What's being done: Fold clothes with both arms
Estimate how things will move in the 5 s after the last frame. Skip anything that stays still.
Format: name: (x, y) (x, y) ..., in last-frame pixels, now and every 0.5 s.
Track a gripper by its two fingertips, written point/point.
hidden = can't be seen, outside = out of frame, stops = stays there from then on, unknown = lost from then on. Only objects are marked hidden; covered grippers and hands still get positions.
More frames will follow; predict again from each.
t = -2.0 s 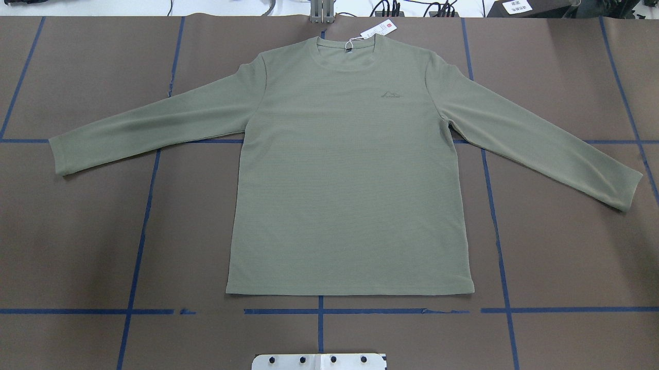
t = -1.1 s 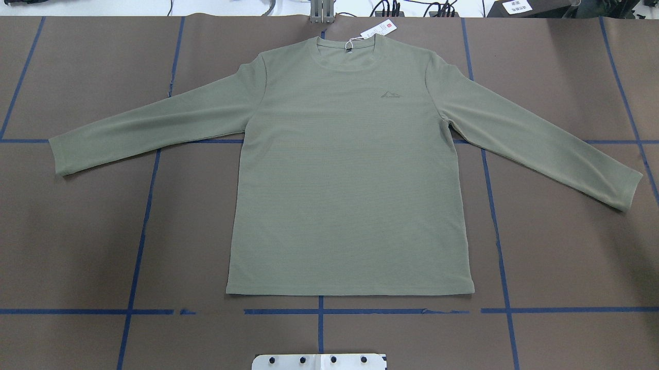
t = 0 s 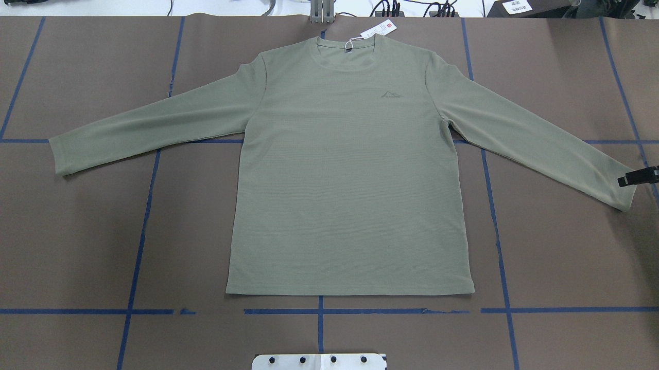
green long-sleeved shirt: (347, 164) (347, 164) (347, 164) (347, 164) (344, 163) (336, 163) (327, 163) (321, 166) stops
robot's right gripper: (621, 182)/(653, 178) (613, 192)/(644, 187) (612, 193)/(636, 189) (618, 189)/(623, 188) (608, 164)/(609, 164) (540, 97)/(541, 97) (444, 53)/(445, 53) (324, 101)/(326, 101) (289, 164)/(290, 164) (275, 160)/(276, 160) (247, 155)/(259, 153)

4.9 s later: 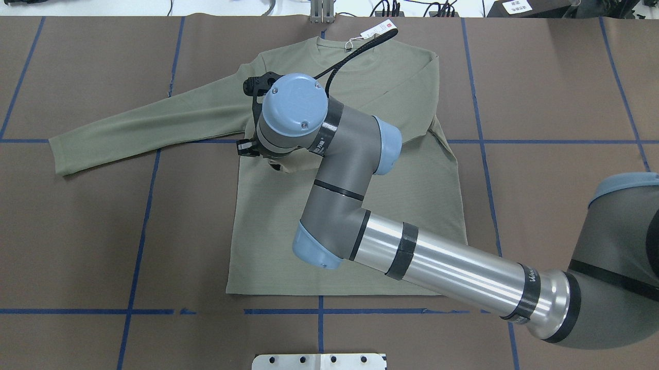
robot's left gripper: outside outside outside/(19, 115) (28, 138)/(67, 140) (26, 146)/(65, 144) (32, 147)/(70, 146) (36, 148)/(72, 147) (38, 149)/(72, 148) (38, 150)/(72, 149) (40, 151)/(72, 151) (45, 151)/(71, 151)
robot's right gripper: (254, 153)/(260, 152) (226, 159)/(265, 156) (262, 154)/(304, 154) (377, 147)/(419, 148) (449, 141)/(494, 135) (509, 140)/(552, 130) (517, 140)/(560, 130) stops

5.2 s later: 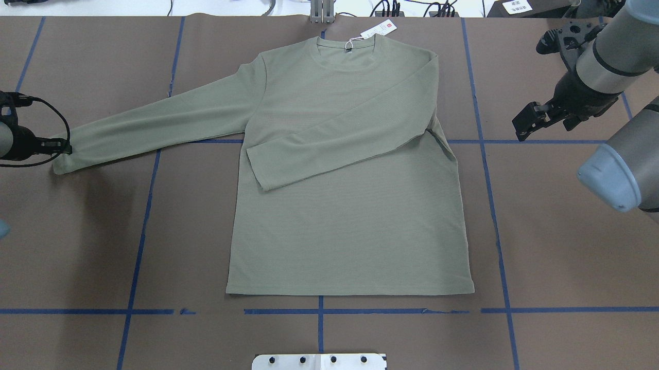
green long-sleeved shirt: (319, 168) (319, 168) (320, 168) (325, 167) (336, 167) (347, 170) stops
robot's left gripper: (50, 151)/(70, 150) (58, 150)/(65, 150) (74, 150)/(75, 150) (117, 118)/(119, 118) (198, 65)/(199, 64) (341, 59)/(343, 58) (418, 117)/(420, 116) (437, 139)/(438, 138) (465, 190)/(482, 179) (432, 180)/(469, 158) (353, 165)/(391, 148)
robot's right gripper: (519, 138)/(563, 128) (521, 136)/(565, 126) (530, 133)/(575, 123) (572, 143)/(615, 133) (601, 154)/(644, 146) (608, 154)/(651, 148) (613, 154)/(655, 148) (611, 153)/(653, 147) (609, 151)/(651, 145) (606, 149)/(647, 144) (582, 149)/(624, 148)

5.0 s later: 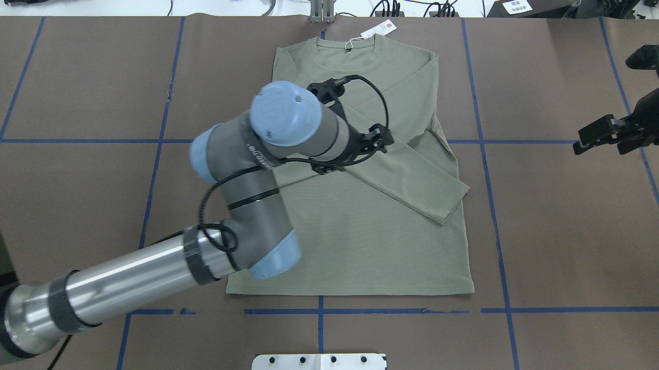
robot's left gripper: (344, 165)/(382, 149) (228, 176)/(271, 169) (179, 190)/(223, 186) (181, 191)/(226, 187) (182, 190)/(226, 187) (181, 190)/(225, 187) (182, 191)/(226, 187) (188, 209)/(231, 202) (211, 271)/(252, 262) (213, 277)/(247, 270) (217, 281)/(245, 276)
robot's right gripper: (577, 150)/(618, 150) (511, 191)/(551, 193) (464, 251)/(504, 253) (453, 276)/(492, 277) (451, 282)/(486, 283) (453, 284)/(478, 284) (463, 284)/(466, 284) (462, 283)/(464, 283) (458, 283)/(460, 283) stops

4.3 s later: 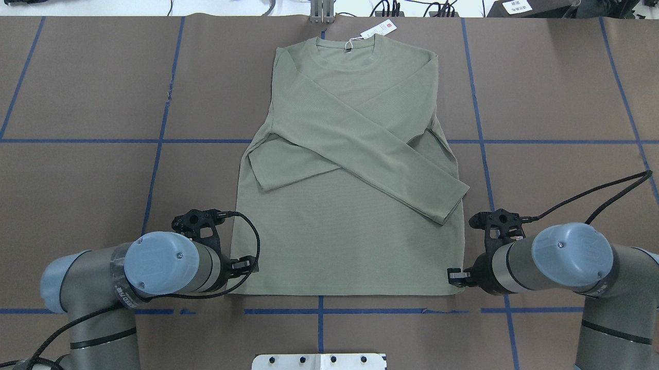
green long-sleeved shirt: (351, 173) (351, 173) (351, 173) (351, 173) (352, 180) (353, 206) (350, 242) (348, 206) (348, 185) (344, 177) (342, 169)
robot's left gripper: (211, 276)/(248, 269) (216, 280)/(246, 274) (219, 283)/(244, 279) (232, 283)/(237, 282) (237, 282)/(238, 282) (217, 314)/(219, 314) (201, 363)/(203, 363) (202, 275)/(204, 275) (214, 196)/(216, 195) (229, 152)/(231, 152) (233, 120)/(235, 120)
robot's right gripper: (458, 282)/(459, 282) (458, 280)/(460, 280) (460, 279)/(461, 279) (460, 278)/(462, 278) (470, 277)/(472, 277) (497, 310)/(498, 311) (511, 325)/(512, 325) (492, 243)/(493, 244) (480, 157)/(482, 157) (448, 116)/(449, 116) (447, 111)/(448, 111)

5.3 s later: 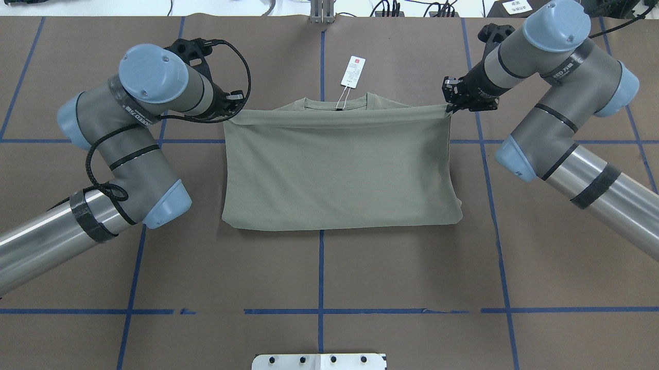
green long-sleeved shirt: (341, 164) (341, 163) (342, 161) (342, 162) (342, 162) (342, 162) (342, 162) (342, 162) (341, 162) (341, 165) (375, 201)
robot's left gripper: (225, 110)/(226, 110) (231, 108)/(233, 108) (234, 107)/(235, 107) (239, 106)/(240, 106) (235, 110)/(249, 107) (222, 112)/(257, 102) (224, 112)/(260, 103) stops
robot's right gripper: (447, 109)/(448, 109) (444, 101)/(445, 102) (447, 98)/(448, 99) (444, 101)/(445, 101) (434, 105)/(449, 111) (426, 108)/(459, 121) (438, 170)/(472, 181) (438, 198)/(470, 207) (441, 207)/(458, 211) (447, 217)/(448, 217) (471, 280)/(472, 280)

